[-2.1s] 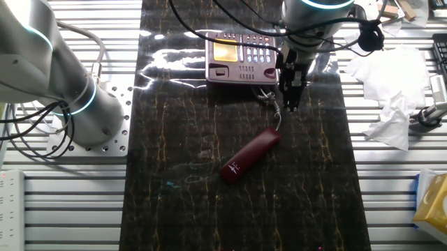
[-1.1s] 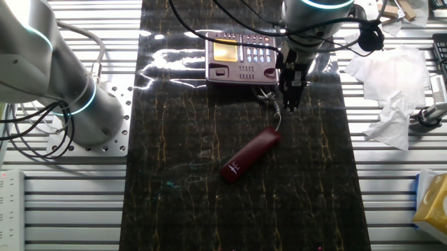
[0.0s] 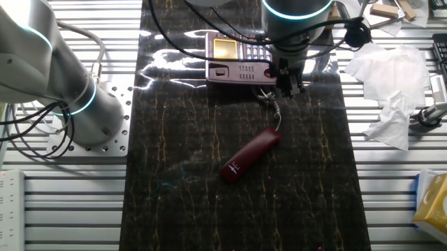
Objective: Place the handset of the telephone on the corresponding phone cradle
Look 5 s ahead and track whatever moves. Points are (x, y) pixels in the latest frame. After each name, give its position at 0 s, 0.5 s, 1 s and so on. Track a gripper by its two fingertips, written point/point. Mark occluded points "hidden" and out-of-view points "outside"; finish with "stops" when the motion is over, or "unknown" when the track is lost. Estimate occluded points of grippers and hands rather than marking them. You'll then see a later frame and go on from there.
gripper: (282, 84)/(286, 97) (284, 90)/(284, 90) (284, 89)/(284, 89) (285, 88)/(285, 88) (291, 82)/(291, 82) (288, 82)/(289, 87) (286, 80)/(289, 93) stops

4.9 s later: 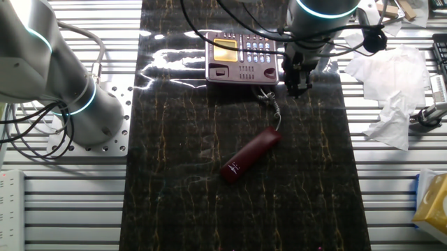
gripper: (286, 81)/(288, 95) (285, 85)/(289, 98) (286, 86)/(289, 98) (287, 89)/(288, 96) (285, 89)/(288, 96) (285, 89)/(288, 95) (285, 90)/(288, 96) (285, 89)/(288, 95) (276, 83)/(282, 100) (272, 76)/(280, 102) (264, 82)/(274, 108)

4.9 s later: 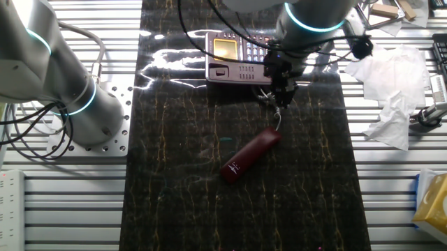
gripper: (267, 78)/(276, 105) (260, 87)/(272, 113) (250, 92)/(261, 118) (245, 93)/(255, 119) (244, 84)/(252, 110) (245, 66)/(252, 92) (246, 53)/(252, 79) (248, 43)/(253, 68) (261, 37)/(266, 61) (278, 35)/(283, 57) (289, 43)/(295, 61)

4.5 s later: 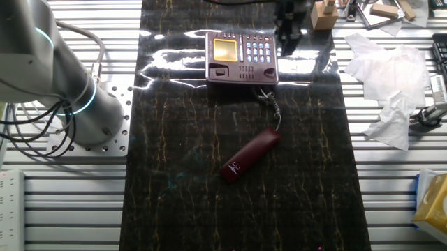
gripper: (279, 36)/(285, 57) (289, 44)/(295, 62) (289, 44)/(296, 62) (290, 44)/(295, 62) (290, 44)/(294, 62) (290, 44)/(295, 62) (290, 46)/(295, 64) (295, 70)/(303, 89) (293, 99)/(306, 128) (282, 107)/(296, 143) (269, 109)/(282, 146)

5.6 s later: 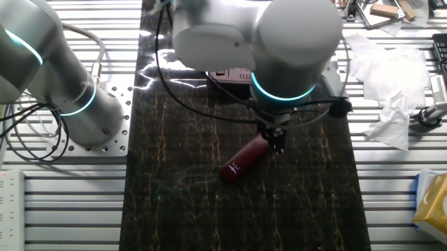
gripper: (256, 112)/(271, 146) (259, 112)/(271, 147) (261, 111)/(270, 148) (260, 111)/(270, 147) (263, 118)/(275, 150) (271, 130)/(283, 167) (270, 128)/(276, 166) (269, 125)/(275, 161) stops

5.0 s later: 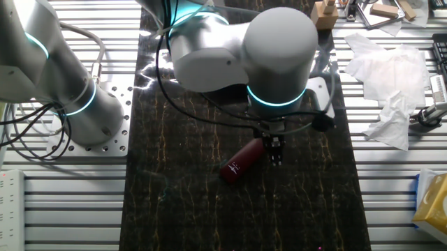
gripper: (267, 125)/(274, 159) (267, 125)/(275, 159) (266, 126)/(275, 159) (267, 129)/(276, 159) (269, 127)/(278, 161) (268, 128)/(277, 162) (264, 128)/(271, 162) (263, 128)/(268, 160) (261, 131)/(270, 158) (256, 129)/(276, 158) (256, 130)/(280, 152)

